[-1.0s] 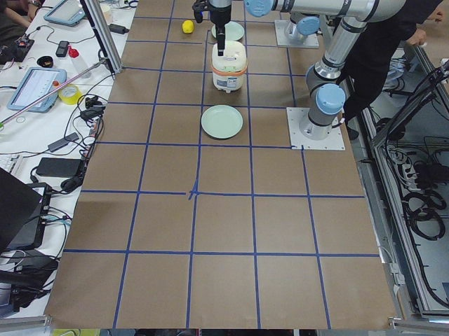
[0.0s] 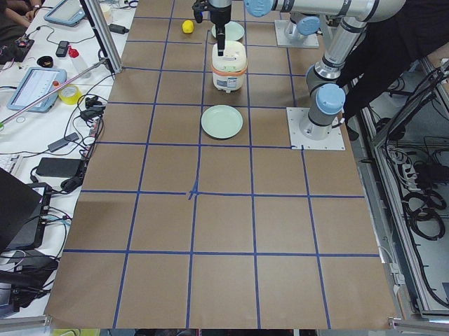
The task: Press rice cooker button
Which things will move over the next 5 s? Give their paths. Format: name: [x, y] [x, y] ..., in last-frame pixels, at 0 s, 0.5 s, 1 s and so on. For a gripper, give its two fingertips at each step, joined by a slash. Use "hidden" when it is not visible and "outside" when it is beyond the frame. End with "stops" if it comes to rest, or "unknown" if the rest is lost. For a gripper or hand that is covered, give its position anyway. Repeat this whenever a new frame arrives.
right gripper: outside outside [226, 17]/[226, 15] [227, 25]/[227, 24] [229, 36]/[229, 35] [228, 39]/[228, 37] [228, 41]/[228, 40] [228, 42]/[228, 41] [229, 43]/[229, 42] [228, 36]/[228, 35] [227, 30]/[227, 28]

